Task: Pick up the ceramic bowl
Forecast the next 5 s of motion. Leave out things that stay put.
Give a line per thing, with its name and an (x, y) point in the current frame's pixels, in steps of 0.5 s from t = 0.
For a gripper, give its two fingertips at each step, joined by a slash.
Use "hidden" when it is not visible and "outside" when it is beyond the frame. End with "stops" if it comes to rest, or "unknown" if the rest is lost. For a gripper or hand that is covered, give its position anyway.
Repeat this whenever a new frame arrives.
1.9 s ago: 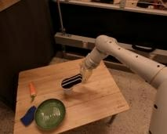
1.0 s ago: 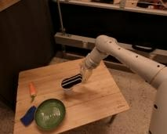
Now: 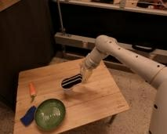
robot's right gripper: (82, 81)/(79, 66) (82, 80)/(78, 65) (76, 80)/(64, 66) (75, 80)/(58, 69) (71, 83)/(51, 73) (67, 92)/(46, 88) (72, 98)/(52, 95) (71, 104)/(52, 101) (69, 109)/(51, 108) (68, 111)/(49, 109) (67, 111)/(49, 110)

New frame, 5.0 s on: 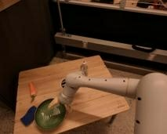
robot's right gripper: (67, 111)/(49, 110) (67, 111)/(49, 110) (67, 112)/(49, 110) (67, 112)/(49, 110) (67, 112)/(49, 110) (67, 112)/(49, 110) (67, 112)/(49, 110) (67, 112)/(49, 110) (67, 112)/(49, 110) (68, 110)/(49, 109) (69, 105)/(50, 110)

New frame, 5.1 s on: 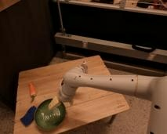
robot's right gripper: (69, 104)/(51, 110) (67, 104)/(50, 110) (63, 104)/(52, 108) (64, 104)/(53, 108) (63, 104)/(52, 108) (63, 103)/(52, 108) (72, 104)/(61, 107) (70, 103)/(60, 107) (68, 103)/(58, 106) (65, 104)/(55, 107) (64, 106)/(56, 109)

